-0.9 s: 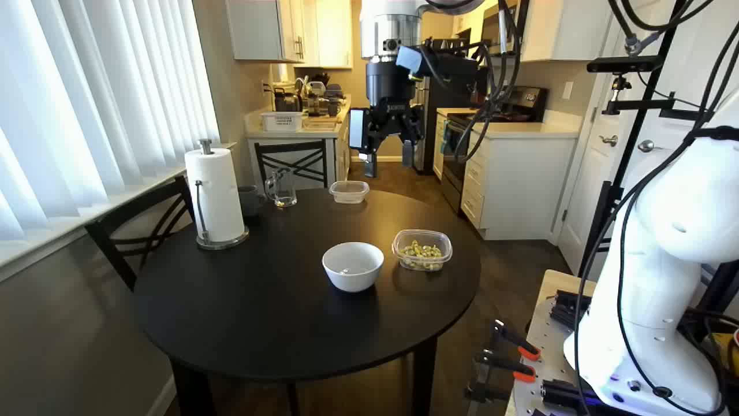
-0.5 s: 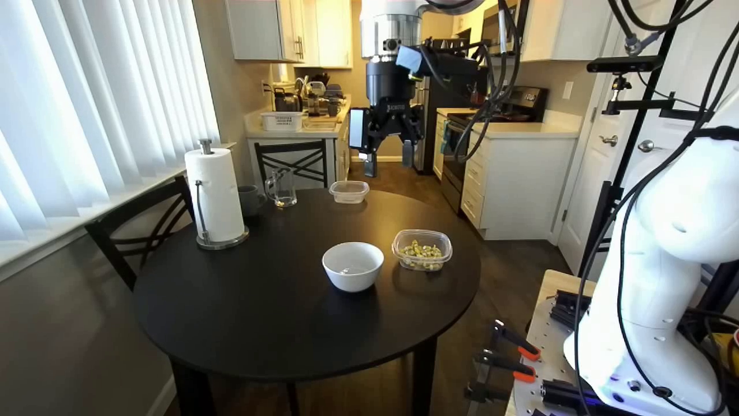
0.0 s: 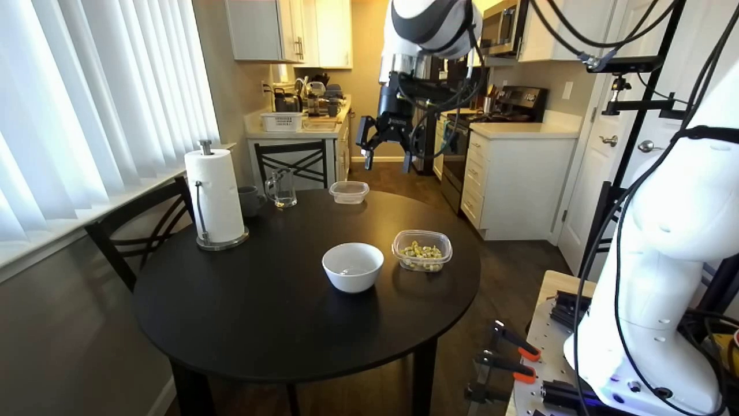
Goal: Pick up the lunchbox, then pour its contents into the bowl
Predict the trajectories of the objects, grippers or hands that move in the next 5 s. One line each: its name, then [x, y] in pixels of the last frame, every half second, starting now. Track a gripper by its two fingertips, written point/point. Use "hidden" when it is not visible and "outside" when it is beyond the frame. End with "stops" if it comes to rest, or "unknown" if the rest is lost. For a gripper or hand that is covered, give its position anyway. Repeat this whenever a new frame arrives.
clear plastic lunchbox: [421, 250] [421, 250] [421, 250] [421, 250] [421, 250] [421, 250] [421, 250] [421, 257] [412, 251] [398, 235] [384, 219]
yellow food pieces: [420, 254] [420, 254] [420, 254] [420, 254] [420, 254] [420, 254] [420, 254] [421, 262] [412, 259] [400, 243] [387, 228]
gripper: [405, 170]/[370, 168] [386, 229]/[353, 224] [395, 235]/[365, 224] [414, 229]/[387, 218] [407, 239]/[380, 231] [408, 249]/[382, 244] [404, 251]/[385, 247] [397, 251]/[391, 250] [386, 245]/[384, 244] [383, 214]/[381, 213] [372, 197]/[369, 197]

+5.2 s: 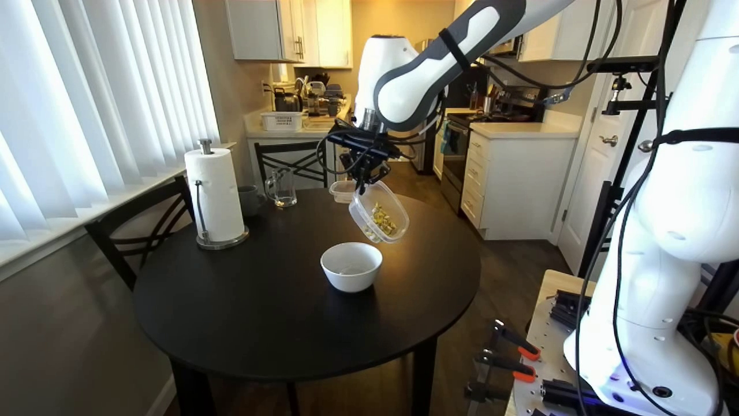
clear plastic lunchbox: [379, 213] [348, 208] [321, 211] [311, 222] [321, 221] [322, 219] [322, 211] [322, 207] [326, 208] [330, 211] [328, 218]
yellow food pieces: [382, 222] [350, 220] [323, 224] [316, 237] [325, 236] [326, 233] [325, 226] [324, 222] [329, 222] [335, 230] [344, 254]
gripper: [362, 193]/[359, 192] [332, 183]/[329, 182] [310, 182]/[308, 180] [304, 192]/[303, 190] [316, 192]/[314, 189] [318, 191]/[317, 189] [320, 185]/[319, 183] [320, 178]/[319, 176] [327, 179]/[326, 177] [330, 184]/[329, 182] [329, 192]/[328, 190]

